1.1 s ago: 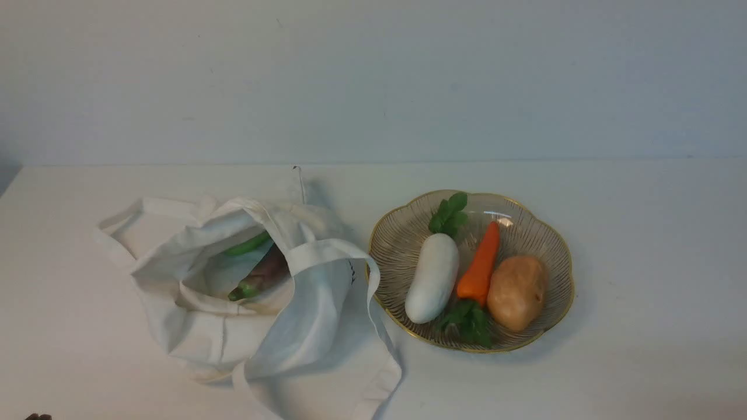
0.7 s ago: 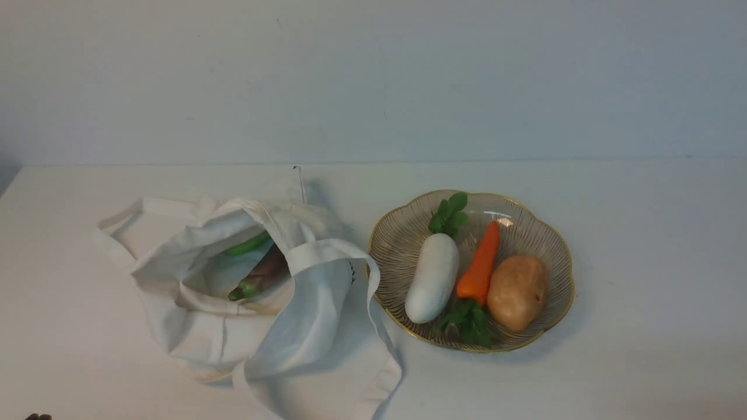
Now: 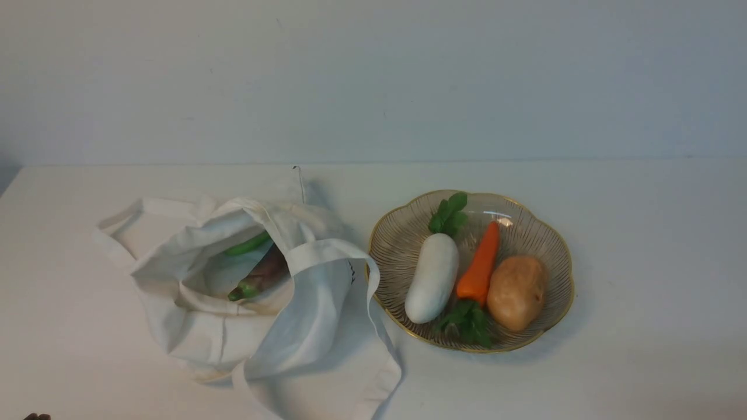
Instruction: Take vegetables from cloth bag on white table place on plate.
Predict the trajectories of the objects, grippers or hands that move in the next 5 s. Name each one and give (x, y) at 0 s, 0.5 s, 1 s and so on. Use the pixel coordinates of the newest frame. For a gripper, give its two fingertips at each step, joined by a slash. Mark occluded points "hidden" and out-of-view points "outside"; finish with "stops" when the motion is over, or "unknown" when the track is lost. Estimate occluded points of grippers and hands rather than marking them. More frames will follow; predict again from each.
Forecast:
purple eggplant: (272, 267) (272, 267) (272, 267) (272, 267) hidden hidden hidden (231, 278) (252, 283) (308, 281) (375, 233)
robot's left gripper: outside outside (74, 306)/(74, 306) (207, 304)/(207, 304) (236, 274)/(244, 278) (232, 285)/(259, 302) (232, 283)/(245, 289) (186, 323)/(200, 329) (147, 357)/(163, 363) (205, 374)/(222, 385) (348, 280)/(365, 285)

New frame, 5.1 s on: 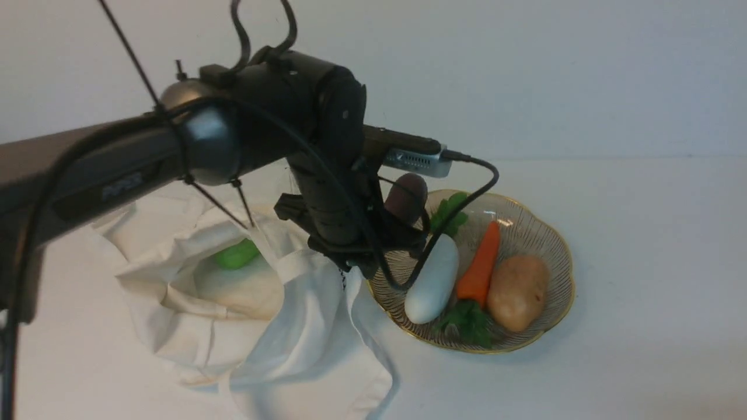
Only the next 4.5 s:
purple eggplant: (393, 216) (410, 237) (416, 252) stops
robot's left gripper: (359, 273)/(375, 278) (365, 274)/(397, 285) (374, 173)/(380, 175) (241, 165)/(241, 165) (165, 313)/(165, 313) (153, 323)/(153, 323) (64, 396)/(64, 396) outside stops

